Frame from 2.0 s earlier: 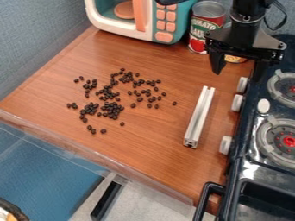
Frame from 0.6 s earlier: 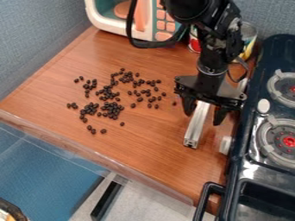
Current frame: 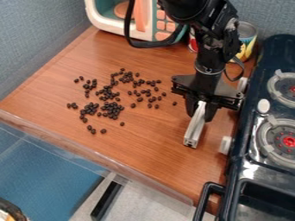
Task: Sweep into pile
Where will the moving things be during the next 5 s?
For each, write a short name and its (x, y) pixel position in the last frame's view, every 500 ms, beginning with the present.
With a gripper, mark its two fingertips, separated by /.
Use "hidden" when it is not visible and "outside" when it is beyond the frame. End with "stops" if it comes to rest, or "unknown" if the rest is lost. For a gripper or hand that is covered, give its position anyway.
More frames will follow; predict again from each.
silver metal bar: (199, 117) (191, 115) (166, 111) (138, 101) (116, 92) (102, 89) (115, 77) (150, 82) (147, 97) (135, 115) (120, 123)
black beans: (115, 96) (115, 96) (114, 96) (109, 94) (103, 93) (100, 93) stops
black robot gripper: (192, 117)/(207, 122) (183, 115)/(199, 120) (158, 110)/(172, 114) (129, 99)/(142, 104) (106, 90)/(118, 93) (92, 88)/(105, 91) (106, 75)/(120, 78) (140, 79)/(153, 84) (137, 95)/(150, 100) (125, 112)/(137, 118) (110, 121)/(121, 127)

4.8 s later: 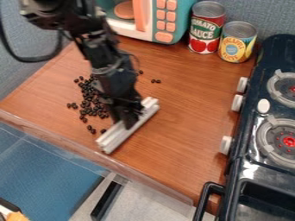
silver metal bar: (128, 125) (109, 119) (105, 118) (93, 107) (86, 103) (100, 96) (143, 90) (161, 87) (160, 87) (143, 81) (113, 78)
black beans: (99, 93) (98, 92) (98, 92) (93, 90) (90, 89) (89, 89) (88, 89) (88, 89) (88, 89) (87, 89) (85, 89)
black robot gripper: (118, 123)/(129, 129) (98, 117)/(109, 123) (94, 116)/(106, 122) (83, 105)/(94, 111) (76, 101)/(88, 106) (91, 95)/(103, 100) (132, 89)/(144, 94) (150, 87)/(163, 92) (150, 89)/(164, 92) (133, 84)/(148, 85) (105, 80)/(120, 81)

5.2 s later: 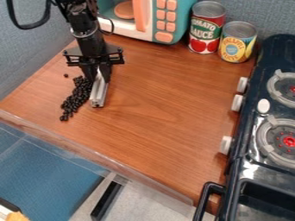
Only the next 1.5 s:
silver metal bar: (100, 80) (103, 83) (153, 90) (202, 97)
black robot gripper: (92, 82)/(107, 83) (95, 84)/(110, 86) (144, 92)/(159, 94) (193, 99)/(209, 103)

